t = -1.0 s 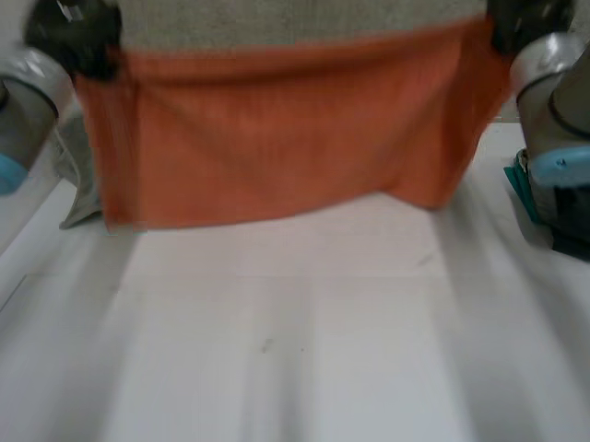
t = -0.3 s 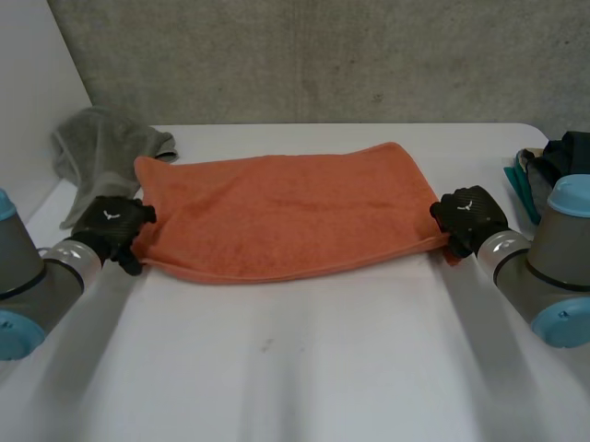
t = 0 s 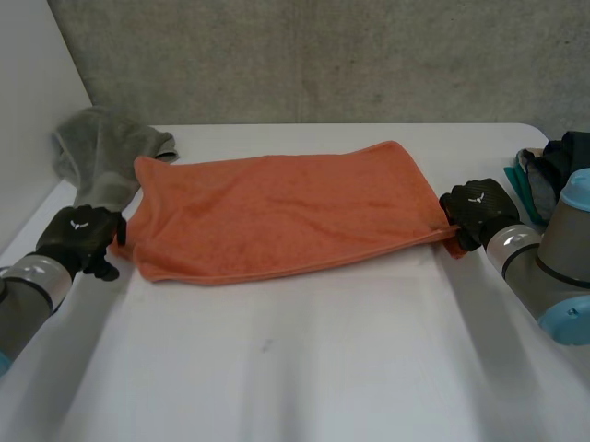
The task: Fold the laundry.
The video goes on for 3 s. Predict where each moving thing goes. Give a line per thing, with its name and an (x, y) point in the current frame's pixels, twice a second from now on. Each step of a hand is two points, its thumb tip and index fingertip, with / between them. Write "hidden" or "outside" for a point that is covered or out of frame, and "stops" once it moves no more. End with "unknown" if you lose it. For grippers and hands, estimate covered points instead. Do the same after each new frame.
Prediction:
orange towel: (285, 214) (289, 215) (291, 215) (297, 246) (298, 262) (296, 165) (297, 22)
left black-gloved robot hand: (114, 275)/(122, 239) (142, 274)/(155, 239) (159, 255)/(166, 230) (108, 309)/(122, 282) (86, 304)/(104, 277) (75, 165)/(89, 145) (41, 39)/(46, 26)
right black-gloved robot hand: (464, 243)/(452, 224) (461, 245)/(449, 226) (461, 250)/(448, 229) (510, 288)/(487, 268) (526, 276)/(500, 256) (527, 139)/(510, 123) (559, 11)/(549, 2)

